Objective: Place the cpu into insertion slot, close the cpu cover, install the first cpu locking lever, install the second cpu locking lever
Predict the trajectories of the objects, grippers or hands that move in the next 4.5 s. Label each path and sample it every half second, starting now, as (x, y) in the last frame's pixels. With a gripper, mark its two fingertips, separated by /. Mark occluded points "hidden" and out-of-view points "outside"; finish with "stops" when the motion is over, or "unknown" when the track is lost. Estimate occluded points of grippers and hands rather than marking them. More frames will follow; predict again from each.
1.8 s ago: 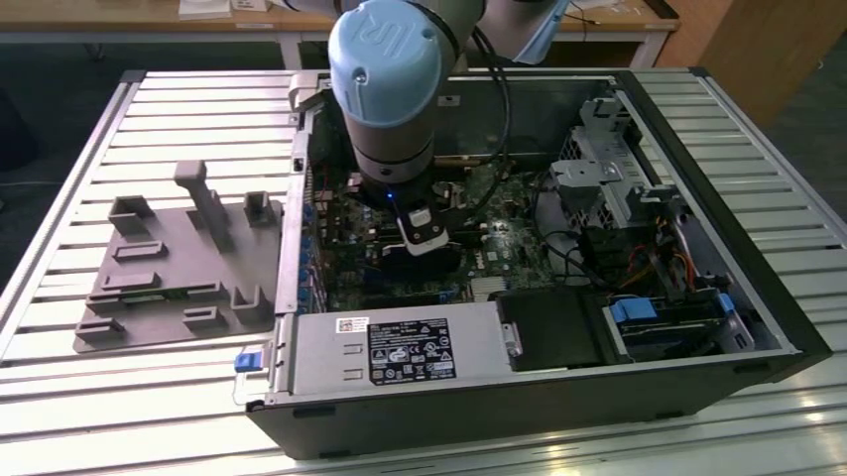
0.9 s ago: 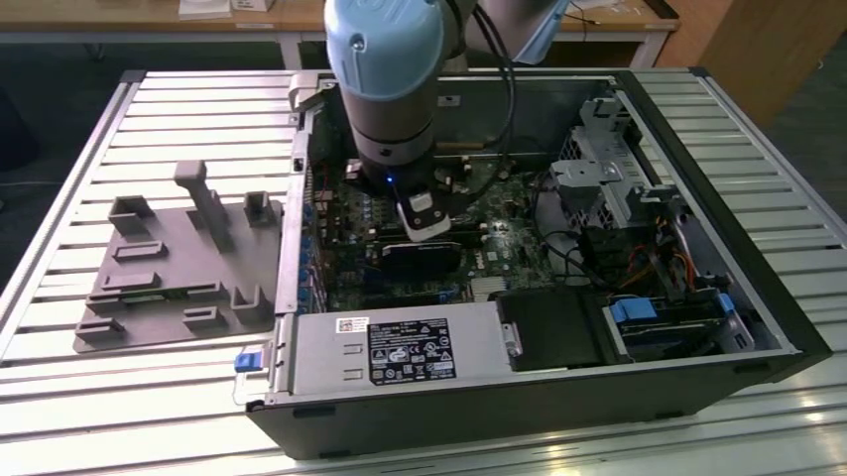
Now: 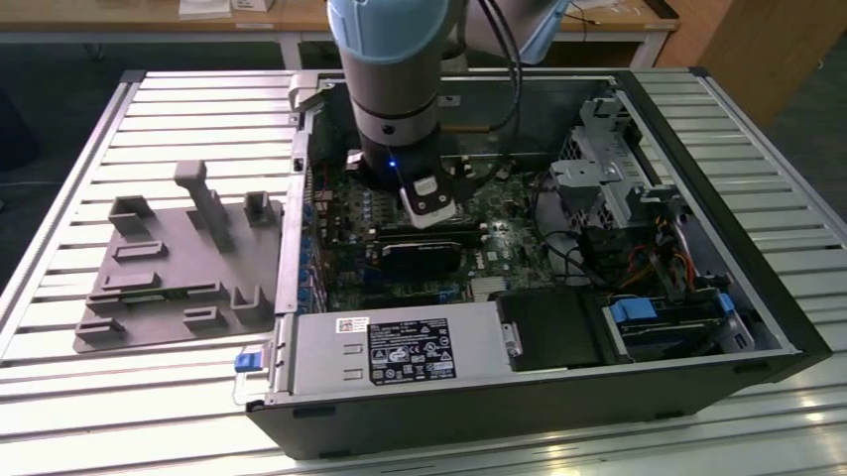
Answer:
gripper: (407, 209)/(407, 208) (419, 210)/(419, 210) (429, 211)/(429, 211) (434, 213)/(434, 213) (436, 211)/(436, 211) (435, 206)/(435, 206) stops

